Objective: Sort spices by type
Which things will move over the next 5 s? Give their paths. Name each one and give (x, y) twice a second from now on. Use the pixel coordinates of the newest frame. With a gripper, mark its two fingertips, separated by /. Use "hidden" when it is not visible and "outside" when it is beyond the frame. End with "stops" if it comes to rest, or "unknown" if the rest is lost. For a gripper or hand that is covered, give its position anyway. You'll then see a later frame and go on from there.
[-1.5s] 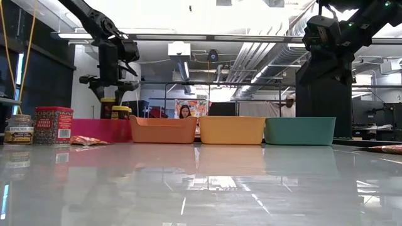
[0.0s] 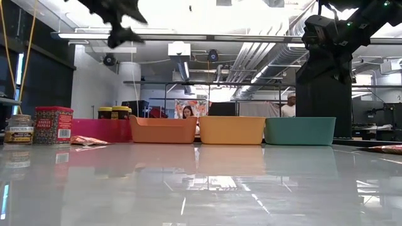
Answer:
clear Spices Inc jar: (19, 130) (19, 130) (19, 130) (19, 130) (19, 130) (19, 130) (19, 130) (16, 130) (13, 130) (9, 129) (9, 129)
robot's left gripper: (144, 40)/(146, 22) (68, 40)/(63, 13) (70, 89)/(56, 88) (74, 97)/(55, 96) (73, 107)/(54, 107) (75, 100)/(56, 100) (70, 98)/(53, 97) (78, 98)/(61, 99) (61, 109)/(36, 106) (69, 113)/(46, 113) (64, 117)/(42, 117)
robot's right gripper: (298, 84)/(298, 84) (289, 73)/(289, 73) (283, 72)/(283, 72) (287, 76)/(287, 76) (290, 80)/(290, 80) stops

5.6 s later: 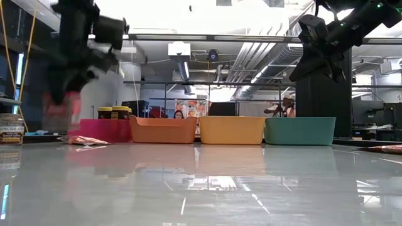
red smoked paprika tin: (62, 112) (156, 68) (148, 117) (149, 117) (151, 128) stops
red smoked paprika tin: hidden hidden hidden hidden hidden hidden hidden hidden hidden (317, 127) (207, 128)
robot's left gripper: (72, 103)/(62, 102) (150, 67)/(157, 64) (142, 112)/(152, 112) (142, 113)/(153, 112) (142, 112)/(157, 111) (162, 62)/(174, 57) (175, 1)/outside (171, 8)/outside (169, 5)/outside (169, 4)/outside outside
robot's right gripper: (290, 80)/(290, 80) (290, 81)/(290, 81) (290, 80)/(290, 80) (290, 80)/(290, 80) (290, 80)/(290, 80) (283, 40)/(283, 40) outside outside outside (306, 106)/(306, 106) (194, 93)/(194, 93)

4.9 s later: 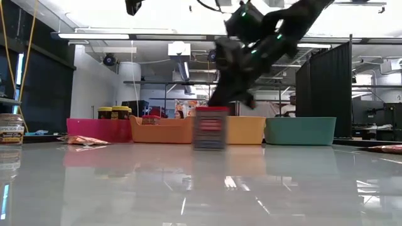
red smoked paprika tin: (210, 128) (195, 129) (195, 129) (195, 129) (195, 129) (195, 129) (187, 123) (164, 90) (163, 111) (161, 114) (169, 128)
robot's left gripper: outside (170, 13)/outside (201, 65)/(199, 59) (206, 91)/(202, 89) (203, 100)/(198, 95) (202, 119)/(196, 119) (191, 111)/(189, 111) (160, 88)/(168, 85) (157, 107)/(166, 106) (153, 110)/(166, 108) (155, 103)/(169, 101)
robot's right gripper: (206, 103)/(206, 103) (215, 45)/(215, 45) (268, 28)/(268, 28) (277, 39)/(277, 39) (278, 43)/(278, 43) (278, 43)/(278, 43) (280, 45)/(280, 45) (279, 46)/(279, 46) stops

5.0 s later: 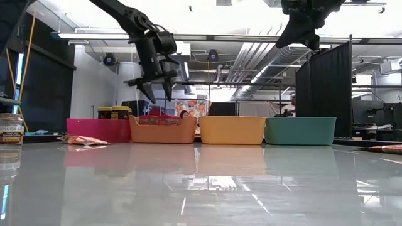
robot's left gripper: (155, 103)/(169, 101) (190, 95)/(191, 95) (184, 118)/(184, 118) (175, 121)/(175, 121) (185, 102)/(185, 102) (214, 52)/(214, 52) (182, 18)/(182, 18) (169, 1)/(169, 1) (169, 7)/(169, 7) stops
robot's right gripper: (277, 47)/(277, 47) (262, 50)/(262, 50) (255, 55)/(255, 55) (255, 55)/(255, 55) (255, 51)/(255, 51) (290, 52)/(290, 52) (390, 39)/(390, 39) outside outside outside outside

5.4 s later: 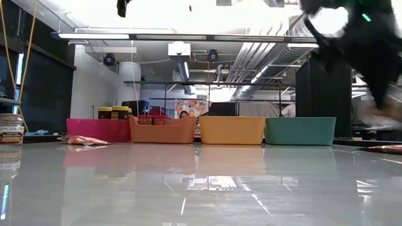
clear jar of tan spice: (381, 112) (354, 114) (327, 116) (306, 118) hidden hidden hidden hidden hidden hidden hidden
robot's left gripper: outside outside outside outside outside (157, 3)/(157, 3) (157, 4)/(157, 4) (156, 9)/(156, 9) stops
robot's right gripper: (373, 105)/(379, 109) (280, 76)/(291, 79) (296, 114)/(306, 113) (302, 125)/(313, 125) (301, 126)/(316, 124) (303, 124)/(314, 123) (307, 125)/(318, 124) (305, 135)/(321, 131) (298, 141)/(314, 139) (290, 134)/(306, 133) (296, 131)/(312, 128)

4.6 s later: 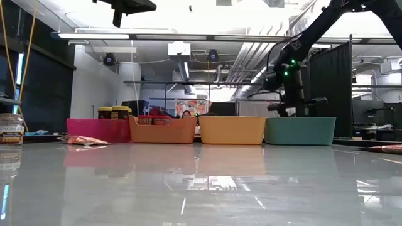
clear jar of tan spice: hidden hidden hidden hidden hidden hidden hidden (258, 56) (233, 21) (230, 14) (227, 6)
robot's left gripper: (156, 8)/(156, 8) (156, 8)/(156, 8) (156, 8)/(156, 8) (156, 8)/(156, 8) (156, 8)/(156, 8) (156, 8)/(156, 8) (157, 5)/(157, 5) (189, 16)/(190, 16) (202, 14)/(202, 16) (208, 4)/(205, 8) (212, 2)/(207, 8)
robot's right gripper: (290, 131)/(306, 129) (295, 132)/(311, 129) (292, 133)/(305, 130) (280, 131)/(292, 129) (278, 137)/(291, 137) (281, 143)/(290, 142) (287, 119)/(295, 118) (247, 47)/(251, 58) (230, 20)/(231, 35) (229, 10)/(229, 27) outside/(223, 16)

